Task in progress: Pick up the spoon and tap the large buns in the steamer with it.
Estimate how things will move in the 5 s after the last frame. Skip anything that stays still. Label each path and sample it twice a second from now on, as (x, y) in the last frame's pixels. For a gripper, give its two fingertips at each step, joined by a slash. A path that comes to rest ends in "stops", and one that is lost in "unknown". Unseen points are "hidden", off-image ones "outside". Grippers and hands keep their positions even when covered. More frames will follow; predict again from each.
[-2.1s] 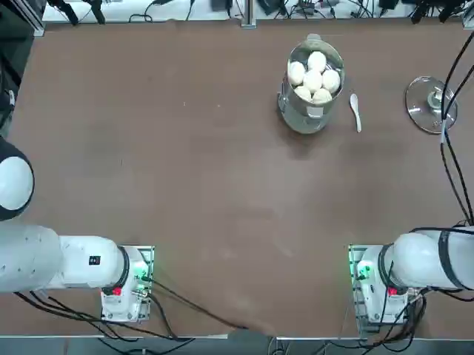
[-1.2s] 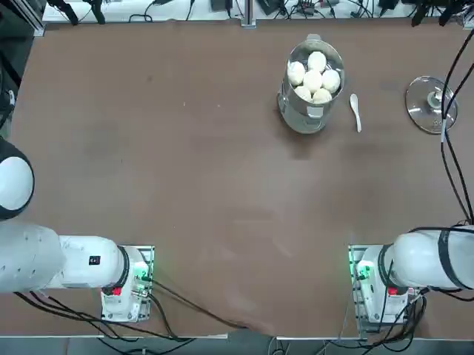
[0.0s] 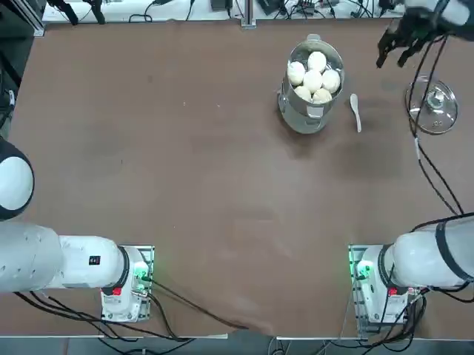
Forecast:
right gripper: (378, 67)/(400, 66) (367, 87)/(386, 86) (357, 105)/(375, 103) (353, 112)/(370, 112) (352, 115)/(368, 115) (351, 117)/(367, 117) (352, 118)/(365, 118) (352, 119)/(363, 119) stops

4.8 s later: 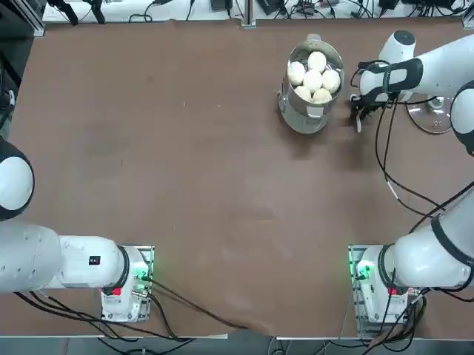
white plastic spoon: (356, 112) (356, 112) (355, 112) (355, 111) (362, 97) (365, 75) (359, 56) (342, 65) (325, 74) (317, 77) (318, 74)
right gripper: (353, 119)/(361, 120) (353, 118)/(361, 119) (353, 118)/(360, 118) (353, 117)/(360, 117) (359, 104)/(366, 103) (361, 82)/(369, 82) (355, 63)/(363, 63) (339, 73)/(347, 73) (323, 83)/(331, 84) (316, 86)/(323, 87) (316, 82)/(324, 83)

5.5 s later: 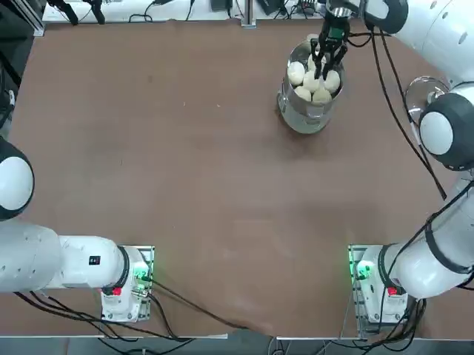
white plastic spoon: (318, 72) (317, 77) (317, 80) (319, 74) (328, 63) (339, 65) (350, 72) (360, 79) (362, 90) (356, 101) (352, 107)
right gripper: (316, 78)/(324, 79) (316, 83)/(323, 84) (315, 86)/(322, 87) (316, 81)/(324, 82) (326, 70)/(333, 70) (337, 72)/(344, 72) (347, 79)/(354, 78) (357, 86)/(363, 84) (360, 97)/(366, 94) (354, 106)/(360, 105) (350, 112)/(356, 111)

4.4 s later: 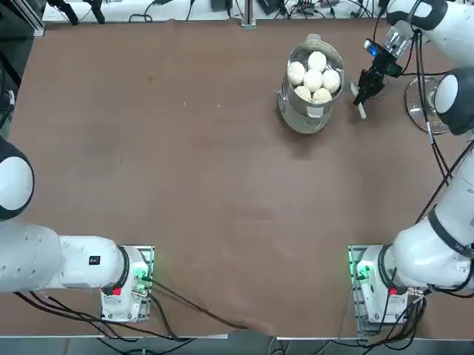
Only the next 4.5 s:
white plastic spoon: (358, 99) (353, 106) (351, 109) (349, 113) stops
right gripper: (355, 104)/(361, 103) (350, 112)/(356, 110) (349, 114)/(355, 113) (347, 117)/(354, 116) (356, 102)/(365, 103) (365, 86)/(376, 90) (376, 66)/(391, 70) (395, 29)/(416, 29) (407, 18)/(433, 17) (415, 16)/(442, 15)

